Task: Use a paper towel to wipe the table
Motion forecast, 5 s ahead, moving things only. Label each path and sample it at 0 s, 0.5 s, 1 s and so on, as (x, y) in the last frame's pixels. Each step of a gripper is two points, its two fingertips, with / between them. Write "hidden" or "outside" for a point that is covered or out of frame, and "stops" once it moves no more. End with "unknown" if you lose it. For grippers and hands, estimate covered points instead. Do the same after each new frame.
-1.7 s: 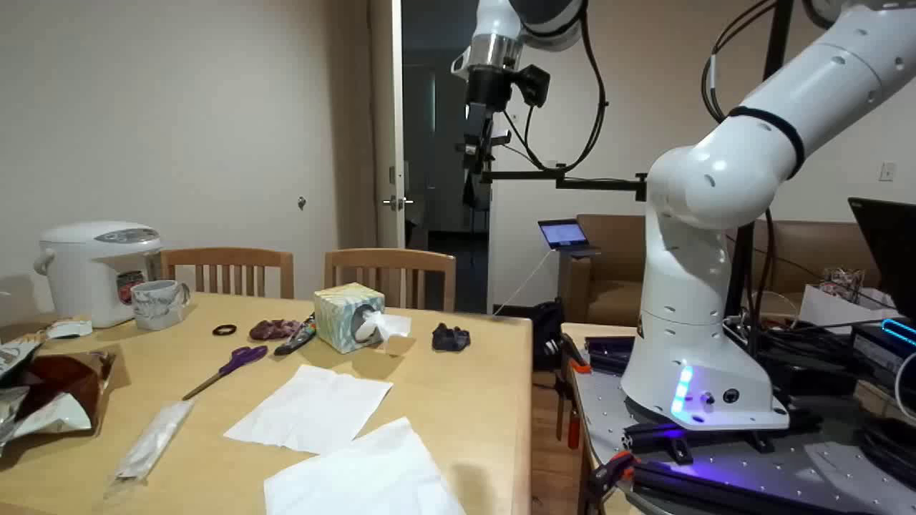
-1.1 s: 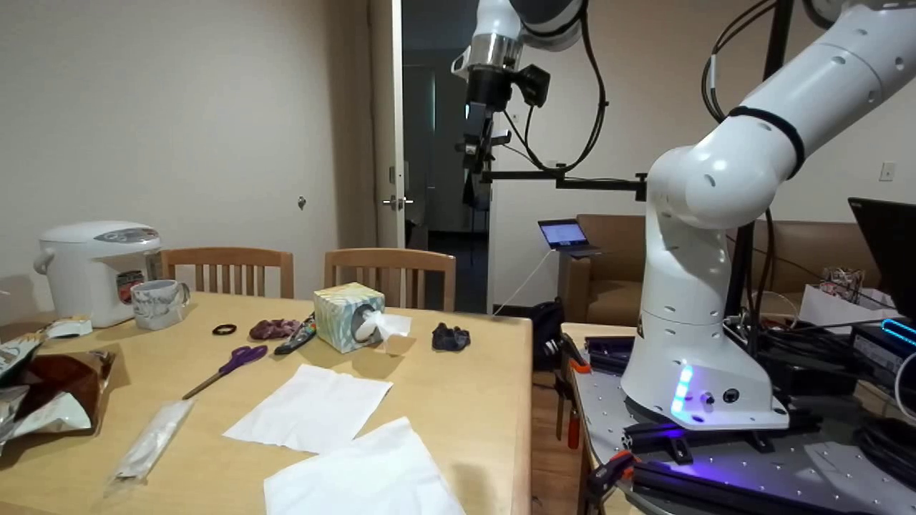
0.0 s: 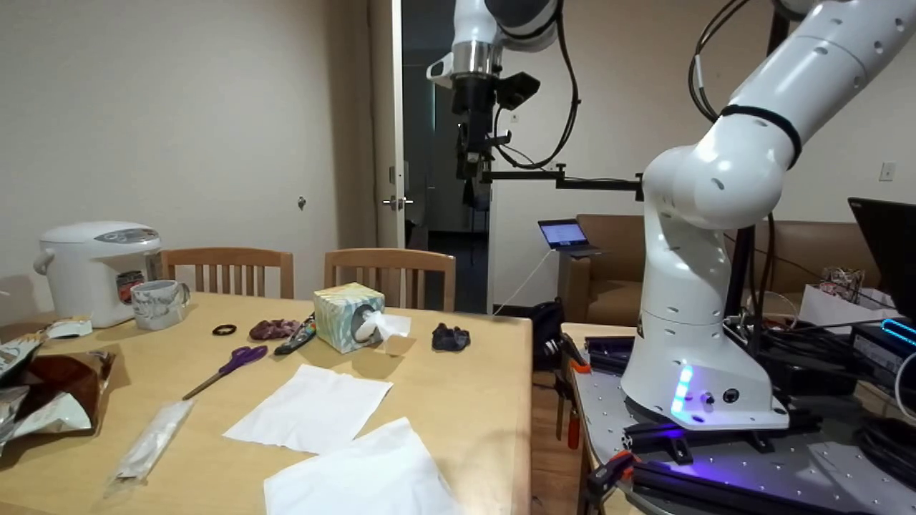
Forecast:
gripper: (462, 180)/(470, 178) (436, 178)/(444, 176) (422, 150)/(429, 144) (425, 146)/(430, 139) (422, 146)/(426, 139) (372, 184)/(374, 179) (360, 192)/(344, 182) (358, 216)/(336, 203) (360, 230)/(336, 220) (359, 262)/(325, 270) (363, 297)/(327, 315)

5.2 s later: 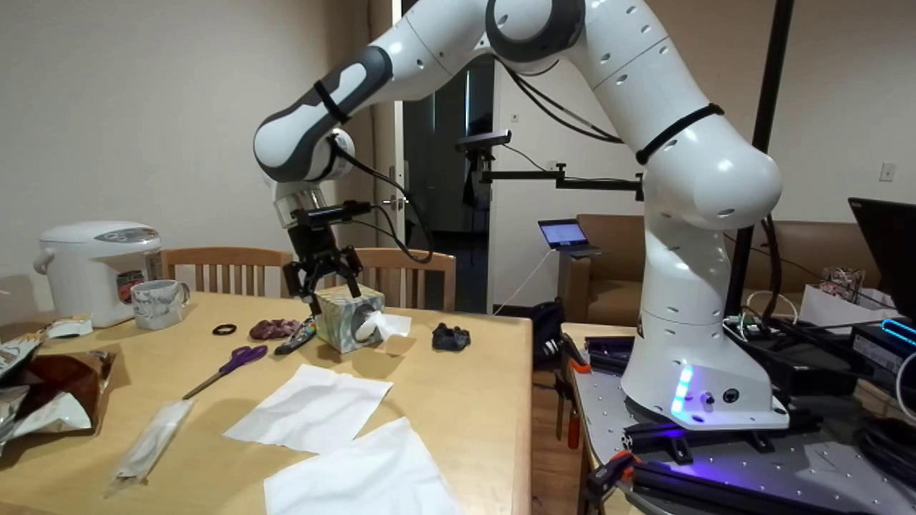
white paper towel: (311, 408) (311, 408) (311, 408) (311, 408) (311, 408) (311, 408) (322, 405) (333, 398) (348, 393) (375, 392) (404, 394)
gripper: (356, 297)/(320, 314) (345, 299)/(311, 311) (341, 300)/(307, 309) (338, 299)/(302, 308) (318, 336)/(281, 350) (340, 371)/(307, 391) (352, 385)/(326, 406) (353, 393)/(342, 403) (357, 394)/(357, 394) (384, 391)/(384, 391) (414, 394)/(414, 394)

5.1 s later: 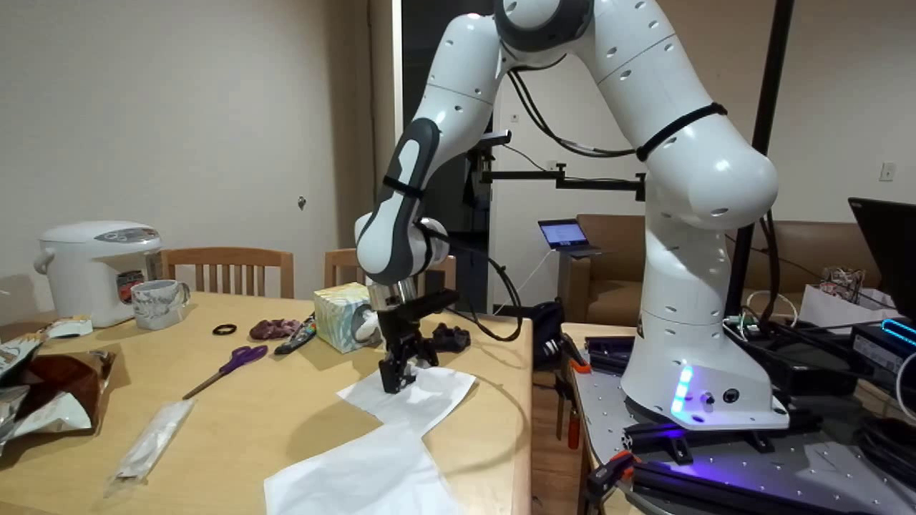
white paper towel: (408, 395) (421, 392) (434, 389) (443, 400) (454, 406) (456, 404) (411, 389) (390, 378) (371, 373) (369, 381) (379, 386)
gripper: (418, 395)/(418, 395) (441, 395)/(441, 395) (438, 380)/(438, 380) (453, 400)/(453, 400) (465, 403)/(465, 403) (469, 400)/(469, 400) (413, 380)/(413, 380) (386, 364)/(386, 364) (372, 365)/(372, 365) (370, 379)/(370, 379) (389, 388)/(389, 388)

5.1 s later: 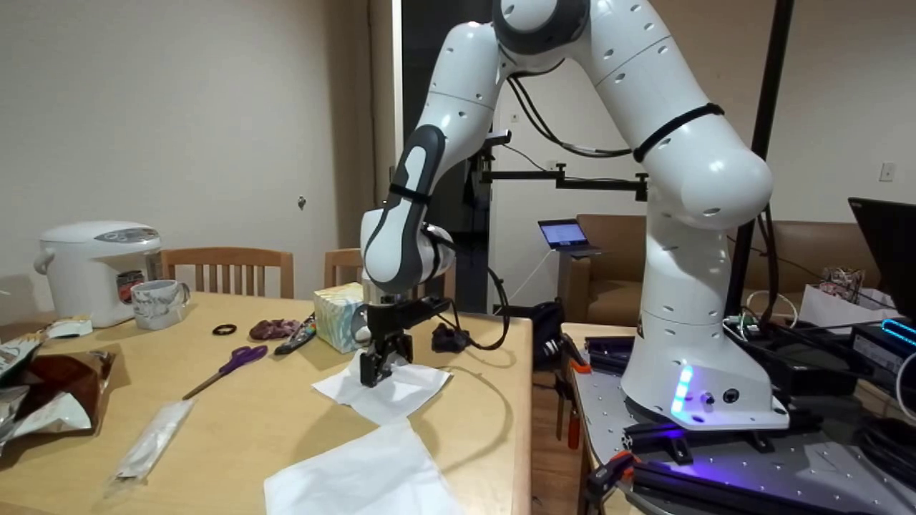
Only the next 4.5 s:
white paper towel: (381, 386) (391, 392) (410, 393) (431, 392) (448, 389) (455, 387) stops
gripper: (389, 388)/(389, 388) (401, 391)/(401, 391) (421, 394)/(421, 394) (446, 395)/(446, 395) (464, 393)/(464, 393) (475, 391)/(475, 391) (468, 391)/(468, 391) (478, 387)/(465, 390) (491, 369)/(462, 377) (492, 351)/(458, 362)

